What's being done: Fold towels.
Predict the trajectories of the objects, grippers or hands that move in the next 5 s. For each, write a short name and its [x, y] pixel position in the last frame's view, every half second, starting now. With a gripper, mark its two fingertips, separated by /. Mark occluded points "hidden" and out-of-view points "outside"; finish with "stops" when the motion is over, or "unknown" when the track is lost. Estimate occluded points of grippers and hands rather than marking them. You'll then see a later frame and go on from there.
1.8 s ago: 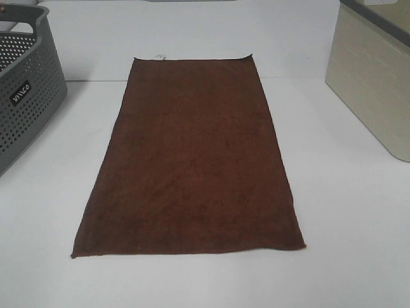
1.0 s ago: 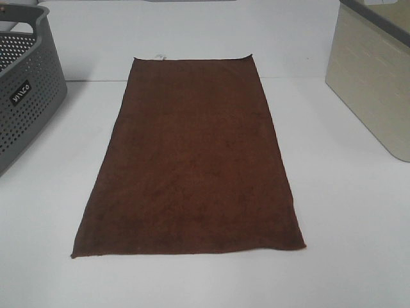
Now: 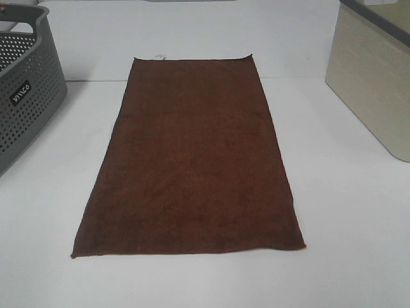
left gripper: outside outside outside outside outside outside outside [98, 202]/[65, 220] [110, 199]/[80, 216] [124, 198]/[106, 209] [109, 212]/[106, 217]
right gripper: outside outside outside outside outside outside outside [297, 203]/[337, 216] [284, 204]/[319, 216] [265, 207]/[287, 216] [280, 220]/[283, 225]

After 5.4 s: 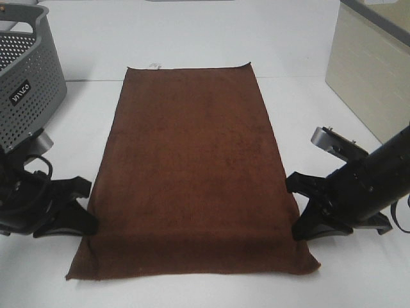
brown towel: [192, 180] [190, 197] [188, 159] [190, 134] [189, 127] [189, 120] stops
left gripper: [97, 225]/[95, 230] [81, 262]/[78, 269] [102, 174]/[100, 179] [126, 102]/[123, 106] [134, 85]/[124, 93] [141, 69]/[125, 81] [137, 79]/[112, 93] [129, 96]/[95, 111] [117, 113]/[80, 128] [119, 126]/[83, 138] [128, 132]/[96, 142]
right gripper: [293, 232]/[297, 237] [308, 262]/[311, 269] [281, 165]/[284, 170] [265, 99]/[269, 103] [258, 90]/[266, 92] [252, 80]/[264, 82] [248, 83]/[271, 88] [245, 89]/[280, 98] [245, 109]/[285, 123] [245, 125]/[285, 140] [245, 132]/[281, 142]

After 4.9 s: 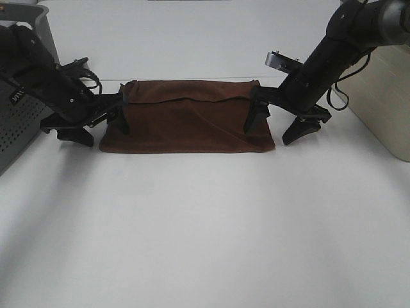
brown towel: [188, 118] [188, 118] [188, 119] [186, 125] [183, 143] [179, 142] [176, 133] [177, 136] [175, 136] [173, 133] [159, 112]
left gripper: [127, 132]/[92, 144] [127, 133]/[107, 139] [117, 138]/[115, 141] [107, 143]/[104, 146] [91, 162]/[87, 165] [87, 148]/[84, 151] [94, 119]/[83, 125] [110, 126]/[79, 140] [107, 125]/[90, 134] [105, 121]/[101, 124] [117, 66]/[113, 68]
right gripper: [245, 132]/[285, 143] [247, 133]/[271, 140] [256, 136]/[260, 137] [265, 142]/[268, 143] [274, 154]/[278, 156] [273, 136]/[276, 138] [257, 115]/[267, 119] [242, 121]/[276, 132] [243, 121]/[281, 131] [244, 118]/[286, 129] [248, 94]/[291, 104]

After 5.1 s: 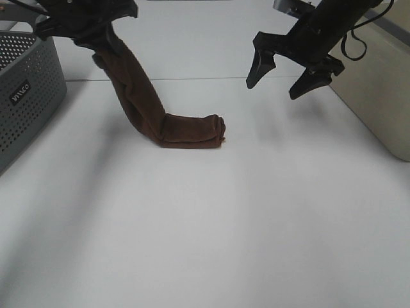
brown towel: [156, 107] [179, 119] [185, 122] [188, 124] stops
left gripper: [120, 51]/[117, 53] [203, 90]/[174, 98] [176, 55]/[142, 65] [149, 32]/[112, 42] [140, 40]/[103, 48] [120, 40]/[80, 43] outside outside outside outside outside
right gripper: [249, 87]/[292, 98] [252, 76]/[298, 89] [208, 66]/[246, 89] [170, 69]/[202, 100] [168, 89]/[196, 119] [200, 88]/[236, 112] [254, 76]/[305, 88] [330, 102]/[392, 104] outside outside outside

